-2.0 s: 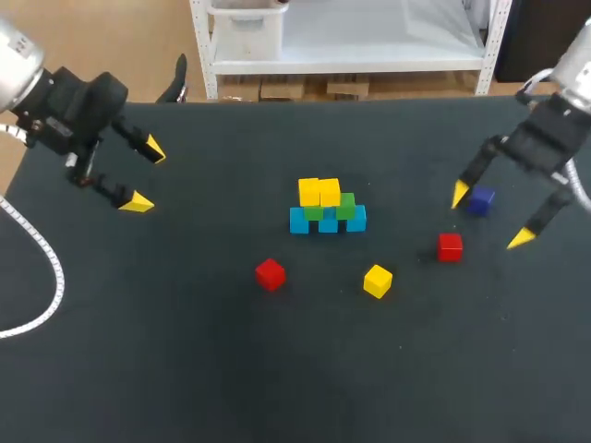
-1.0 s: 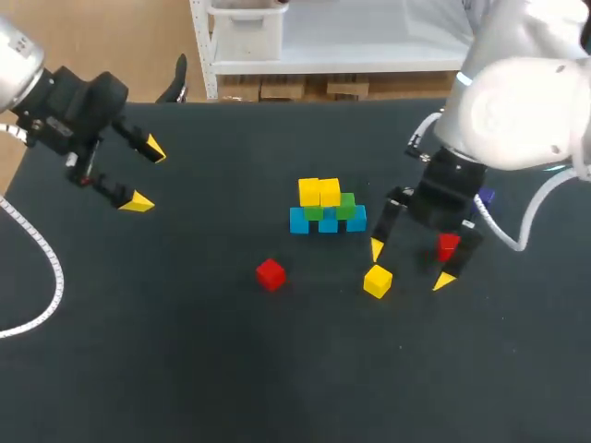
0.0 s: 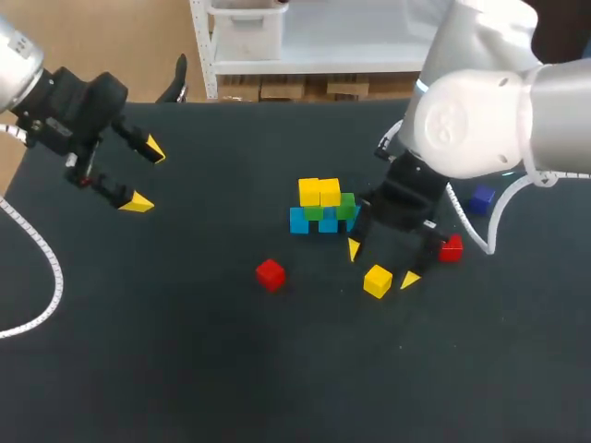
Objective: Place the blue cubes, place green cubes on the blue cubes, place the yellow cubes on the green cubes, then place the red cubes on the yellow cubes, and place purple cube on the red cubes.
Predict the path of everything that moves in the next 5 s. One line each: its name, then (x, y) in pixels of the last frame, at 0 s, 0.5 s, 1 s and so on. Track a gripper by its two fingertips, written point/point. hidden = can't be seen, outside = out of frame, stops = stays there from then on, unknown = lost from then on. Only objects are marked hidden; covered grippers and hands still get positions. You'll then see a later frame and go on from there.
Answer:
yellow cube: (378, 281) (380, 260) (381, 238) (383, 216) (384, 187) (378, 181) (367, 182) (359, 185) (355, 187) (352, 188) (350, 189)
robot's right gripper: (400, 285)/(355, 259) (390, 283)/(368, 271) (389, 266)/(374, 256) (390, 219)/(381, 205) (391, 188)/(391, 173) (384, 182)/(383, 167) (371, 184)/(369, 169) (363, 188)/(361, 173) (359, 189)/(357, 174) (356, 190)/(353, 176) (353, 191)/(350, 177)

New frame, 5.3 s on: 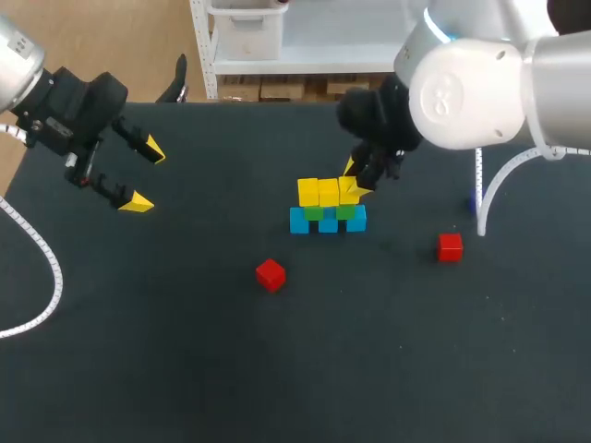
robot's right gripper: (353, 192)/(351, 178) (353, 194)/(351, 180) (355, 202)/(349, 172) (380, 194)/(374, 153) (385, 193)/(383, 179) (375, 188)/(374, 188) (369, 189)/(369, 189) stops

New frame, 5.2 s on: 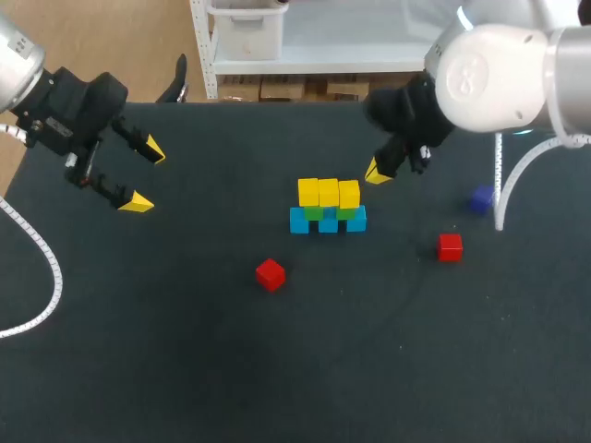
red cube: (450, 247) (450, 247) (450, 247) (450, 248) (450, 248) (450, 249) (430, 221) (406, 187) (383, 160) (366, 165) (349, 171)
robot's right gripper: (372, 180)/(372, 179) (423, 186)/(419, 168) (465, 223)/(454, 181) (479, 251)/(469, 208) (469, 266)/(462, 223) (458, 257)/(455, 238) (454, 224)/(453, 209) (426, 178)/(425, 163) (389, 160)/(386, 146) (363, 162)/(360, 149) (354, 173)/(351, 159)

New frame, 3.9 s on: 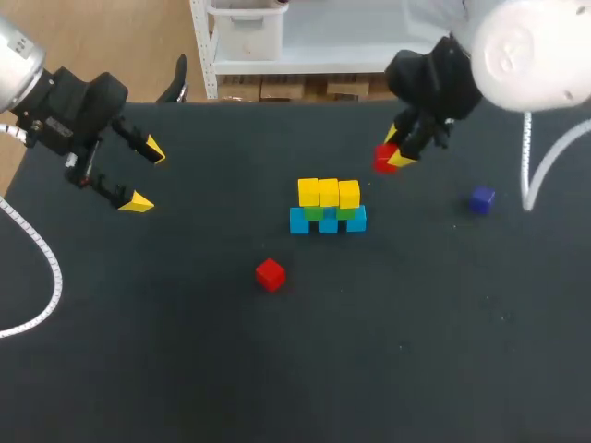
red cube: (386, 159) (369, 164) (352, 170) (345, 173) (344, 175) stops
robot's right gripper: (395, 162)/(392, 148) (367, 162)/(364, 148) (355, 171)/(352, 157) (351, 179)/(349, 165) (350, 180)/(347, 167) (350, 181)/(347, 167) (350, 181)/(347, 167) (350, 181)/(347, 168) (349, 182)/(347, 169) (349, 181)/(346, 168) (353, 189)/(346, 156)

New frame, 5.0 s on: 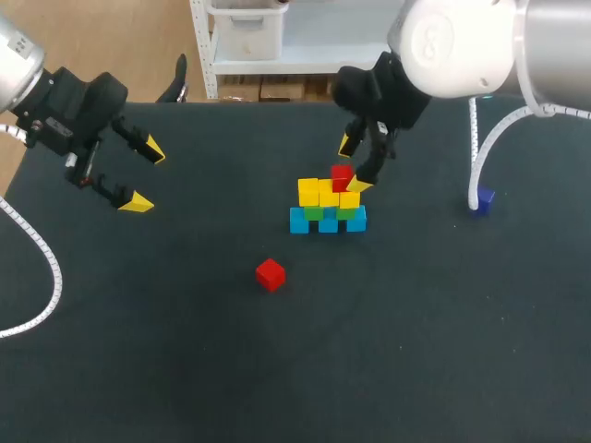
robot's left gripper: (160, 160)/(148, 205) (160, 160)/(148, 205) (160, 160)/(148, 205) (160, 160)/(148, 205) (160, 160)/(148, 205) (160, 160)/(148, 205) (200, 193)/(172, 240) (268, 227)/(230, 269) (288, 251)/(252, 289) (289, 256)/(256, 289) (276, 269)/(264, 280)
robot's right gripper: (353, 189)/(346, 156) (396, 172)/(387, 133) (477, 183)/(466, 143) (526, 187)/(512, 146) (562, 190)/(544, 149) (568, 187)/(547, 147) stops

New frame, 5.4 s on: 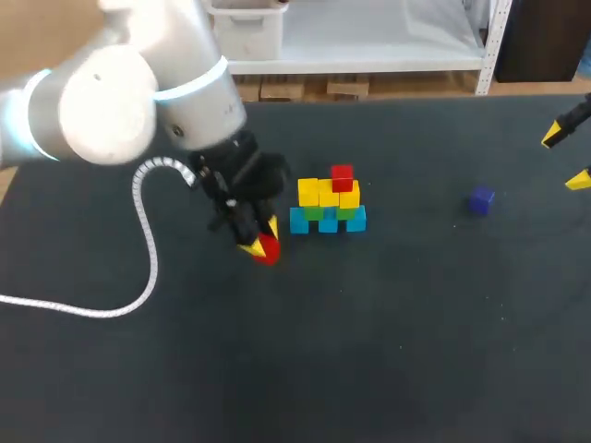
red cube: (266, 249) (249, 188) (270, 173) (295, 171) (307, 170) (313, 172) (318, 174) stops
robot's left gripper: (271, 238)/(261, 251) (244, 171)/(241, 186) (271, 158)/(267, 173) (295, 157)/(291, 171) (308, 159)/(307, 172) (313, 162)/(312, 174) (319, 163)/(318, 175) stops

